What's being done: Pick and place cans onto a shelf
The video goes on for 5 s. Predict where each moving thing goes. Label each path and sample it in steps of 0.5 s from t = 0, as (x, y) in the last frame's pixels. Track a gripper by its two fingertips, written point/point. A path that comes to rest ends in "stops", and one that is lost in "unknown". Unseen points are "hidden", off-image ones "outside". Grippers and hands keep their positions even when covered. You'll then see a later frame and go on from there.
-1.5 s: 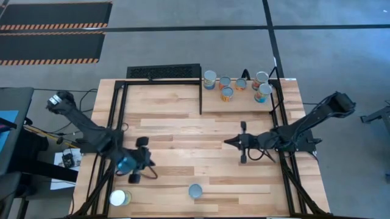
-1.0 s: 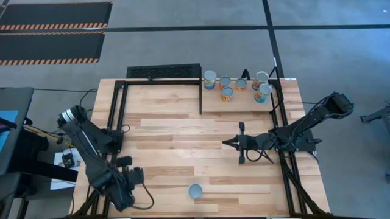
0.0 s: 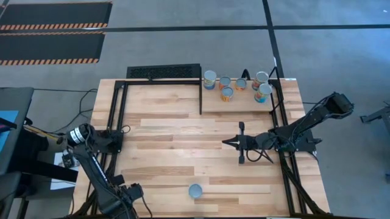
tall can with yellow-green label: hidden hidden hidden (189, 147) (196, 144) (197, 142) (198, 140) (199, 140) (196, 139) hidden hidden
robot's left gripper: (123, 197)/(124, 203) (123, 189)/(123, 190) (155, 165)/(155, 165) (180, 146)/(180, 146) (189, 143)/(189, 143) (190, 141)/(190, 141) (191, 143)/(191, 143) (192, 141)/(192, 141) stops

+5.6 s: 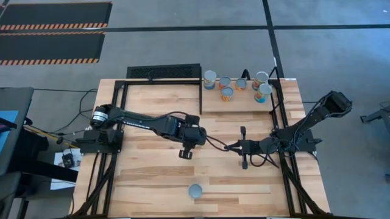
tall can with yellow-green label: hidden (194, 139) (194, 139) (194, 139) (194, 138) (200, 133) (208, 128) hidden (213, 93) stops
robot's left gripper: (197, 137)/(196, 141) (188, 142)/(188, 142) (175, 136)/(175, 136) (172, 130)/(172, 130) stops
robot's right gripper: (224, 148)/(224, 148) (224, 150)/(224, 149) (209, 150)/(209, 149) (200, 147)/(199, 141) (198, 144)/(197, 138) (199, 138)/(199, 138) (213, 115)/(213, 115) (212, 99)/(212, 99) (211, 96)/(211, 95) (210, 94)/(211, 91) (221, 93)/(221, 93)

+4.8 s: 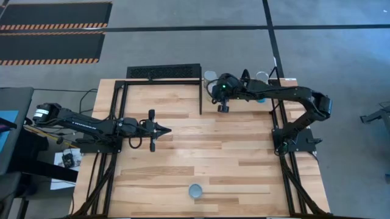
short can with silver lid: (195, 191) (195, 191) (195, 191) (195, 191) (195, 191) (195, 191) (196, 189) (205, 173) (218, 145) hidden hidden
robot's right gripper: (215, 94)/(215, 92) (220, 93)/(220, 92) (221, 96)/(221, 96) (214, 149)/(214, 149) (203, 191)/(203, 189) (203, 199)/(199, 193) (202, 197)/(199, 192) (203, 182)/(203, 181) (223, 143)/(223, 143) (239, 108)/(240, 107) (239, 100)/(239, 100)

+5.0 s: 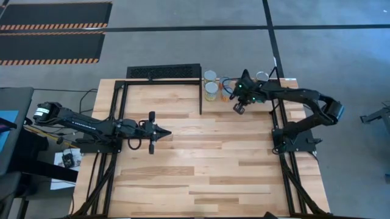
robot's left gripper: (172, 133)/(172, 133) (172, 133)/(172, 133) (168, 132)/(168, 132) (160, 128)/(160, 128) (151, 125)/(151, 125) (152, 127)/(152, 127) (152, 125)/(152, 125) stops
robot's right gripper: (239, 100)/(239, 100) (238, 98)/(239, 96) (231, 100)/(232, 100) (226, 116)/(226, 116) (236, 121)/(236, 121) (244, 119)/(244, 119) (245, 114)/(245, 114) (247, 106)/(247, 106) (245, 109)/(246, 107) stops

